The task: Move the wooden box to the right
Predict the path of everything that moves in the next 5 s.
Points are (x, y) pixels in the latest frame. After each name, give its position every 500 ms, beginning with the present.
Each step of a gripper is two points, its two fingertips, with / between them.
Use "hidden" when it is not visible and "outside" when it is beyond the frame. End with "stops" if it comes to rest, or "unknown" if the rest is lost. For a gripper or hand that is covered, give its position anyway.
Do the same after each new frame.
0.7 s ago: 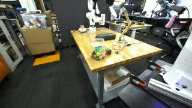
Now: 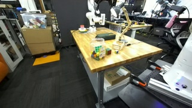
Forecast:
black robot gripper: (97, 12)/(110, 13) (103, 13)/(115, 14) (108, 14)/(119, 15) (112, 15)/(123, 16) (115, 17)/(125, 18) (117, 19)/(127, 19) (120, 24)/(129, 24) (121, 32)/(130, 33) (121, 35)/(130, 36) (121, 37)/(129, 39) (121, 40)/(127, 41)

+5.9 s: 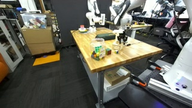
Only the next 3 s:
small wooden crate: (118, 46) (119, 45) (120, 45) (123, 45) (125, 45) (128, 46) (129, 47)
black robot gripper: (120, 44)/(124, 45) (121, 44)/(123, 45) (123, 44)/(124, 45) (125, 45)/(126, 45) (127, 45)/(128, 45) (129, 46)/(130, 47) (131, 47)/(131, 48)

